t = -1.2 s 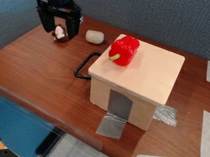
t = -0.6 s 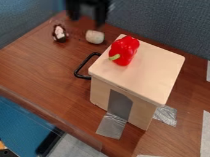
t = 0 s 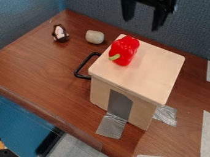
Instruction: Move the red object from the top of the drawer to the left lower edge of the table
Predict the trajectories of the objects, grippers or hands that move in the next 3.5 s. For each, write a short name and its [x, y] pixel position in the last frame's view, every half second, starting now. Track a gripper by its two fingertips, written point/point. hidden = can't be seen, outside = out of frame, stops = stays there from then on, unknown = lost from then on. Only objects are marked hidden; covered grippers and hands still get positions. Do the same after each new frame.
red bell pepper: [124, 50] [124, 50] [123, 52] [113, 53] [70, 54] [26, 56] [0, 59] [0, 65]
black robot gripper: [127, 21]/[154, 30] [124, 31]/[148, 42] [118, 41]/[140, 52] [106, 51]/[126, 60] [65, 52]/[82, 61] [24, 54]/[38, 62] [0, 57]/[11, 65] [0, 63]/[9, 71]

